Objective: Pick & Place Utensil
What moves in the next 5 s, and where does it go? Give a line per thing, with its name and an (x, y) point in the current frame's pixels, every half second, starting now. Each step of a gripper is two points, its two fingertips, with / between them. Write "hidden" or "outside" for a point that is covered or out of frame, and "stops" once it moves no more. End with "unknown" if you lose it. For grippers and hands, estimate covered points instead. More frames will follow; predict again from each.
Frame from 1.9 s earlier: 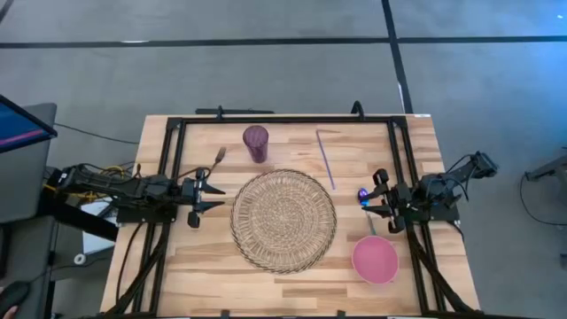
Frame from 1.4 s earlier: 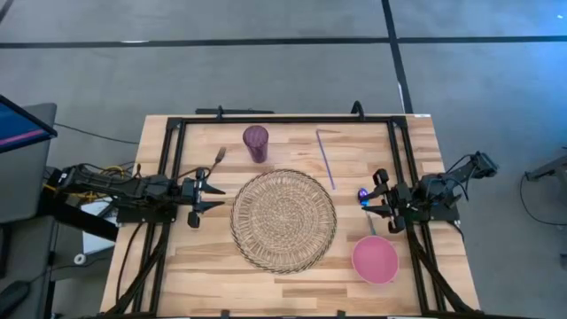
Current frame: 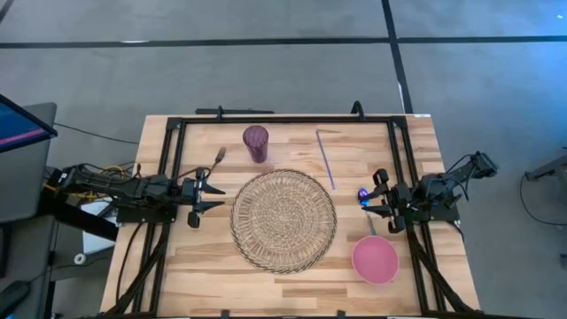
robot's left gripper: (226, 194)/(225, 202) (226, 194)/(225, 202) (226, 194)/(225, 202) (225, 193)/(225, 201) (221, 183)/(220, 192) (225, 181)/(225, 190) (243, 178)/(244, 188) (244, 175)/(245, 184) (243, 169)/(245, 178) stops
robot's right gripper: (362, 208)/(360, 200) (362, 208)/(360, 200) (362, 208)/(360, 200) (362, 208)/(360, 200) (363, 207)/(361, 200) (371, 188)/(370, 180) (343, 211)/(341, 203) (335, 234)/(336, 227) (367, 246)/(371, 240) (372, 240)/(375, 234) (372, 239)/(375, 233)

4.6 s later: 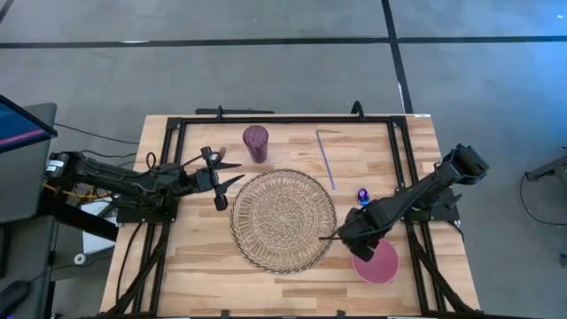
pink bowl: (375, 260) (374, 259) (362, 255) (338, 253) (305, 231) (292, 228) (288, 228) (291, 234) stops
robot's right gripper: (371, 240)/(375, 234) (373, 239)/(376, 232) (369, 239)/(370, 238) (351, 241)/(351, 241) (309, 212)/(309, 212) (298, 212)/(298, 211) (299, 220)/(299, 219) (300, 222)/(301, 222) (298, 221)/(299, 219) (293, 217)/(295, 214) (294, 215)/(294, 210)

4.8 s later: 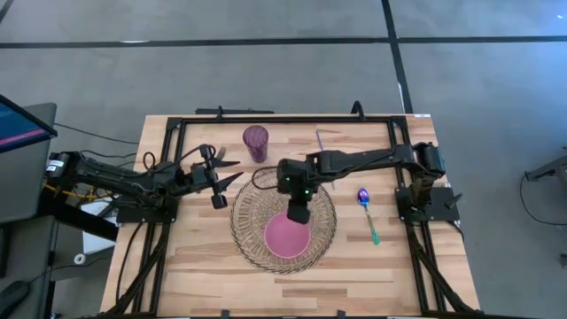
iridescent spoon: (369, 215) (369, 215) (369, 215) (369, 215) (369, 216) (370, 216) (367, 218) (348, 224) (321, 232) (306, 239) (298, 242)
robot's left gripper: (241, 163)/(243, 172) (242, 164)/(244, 173) (239, 175)/(240, 184) stops
robot's right gripper: (290, 214)/(290, 210) (311, 201)/(312, 197) (332, 194)/(334, 190) (362, 212)/(365, 209) (363, 214)/(367, 211) (368, 216)/(372, 213) (368, 217)/(369, 216) (351, 224)/(351, 224) (314, 229)/(314, 229) (303, 249)/(303, 249) (297, 246)/(297, 245)

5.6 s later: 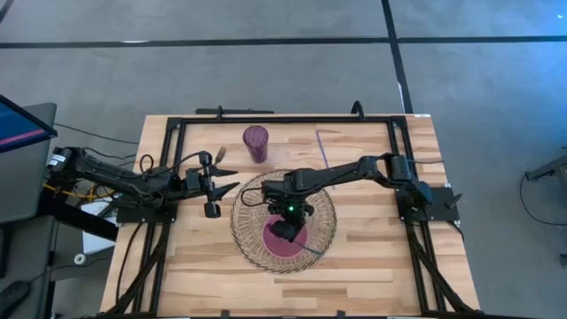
robot's left gripper: (238, 172)/(240, 182) (238, 172)/(240, 182) (238, 173)/(240, 182) (238, 173)/(240, 182) (236, 164)/(240, 172) (220, 149)/(226, 155) (236, 165)/(240, 172) (227, 154)/(229, 157) (218, 159)/(222, 163) (214, 163)/(221, 168) (208, 163)/(213, 167)
robot's right gripper: (291, 242)/(292, 241) (290, 242)/(291, 241) (288, 238)/(289, 237) (286, 237)/(287, 236) (291, 218)/(291, 218) (304, 181)/(304, 180) (310, 161)/(310, 160) (314, 152)/(315, 151) stops

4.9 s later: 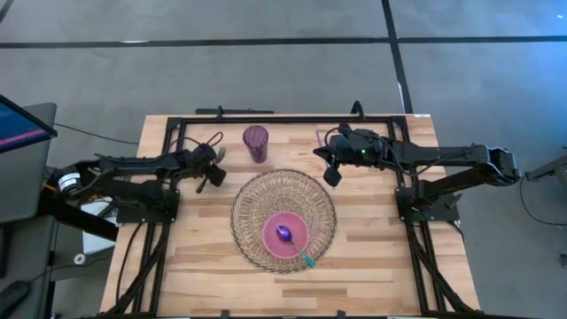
dark metal fork: (211, 170) (211, 171) (218, 173) (238, 193) (262, 222) (273, 237) (271, 232) (272, 234) stops
robot's left gripper: (209, 163)/(215, 167) (211, 167)/(212, 168) (222, 168)/(222, 168) (241, 189)/(241, 189) (270, 221)/(270, 221) (277, 238)/(277, 238) (272, 232)/(273, 233) (272, 230)/(274, 231) (273, 230)/(274, 231) (276, 220)/(277, 221) (272, 175)/(272, 176)

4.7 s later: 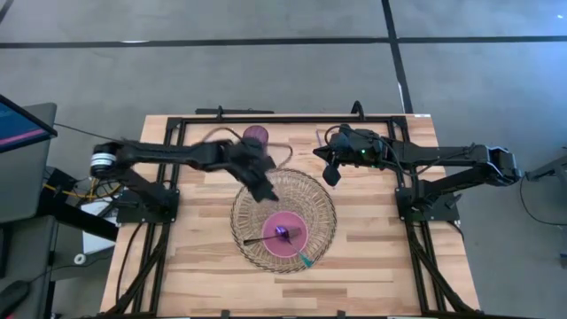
purple cup: (256, 144) (256, 144) (256, 144) (256, 144) (256, 144) (255, 143) (253, 142) (251, 141) (260, 152) (260, 180) (259, 184)
robot's left gripper: (277, 200)/(277, 201) (270, 170)/(270, 171) (267, 165)/(268, 168) (263, 154)/(264, 158) (255, 148)/(256, 154) (255, 145)/(256, 150) (253, 144)/(254, 149) (254, 147)/(254, 148) (260, 161)/(260, 162) (260, 186)/(260, 186) (259, 190)/(259, 191)

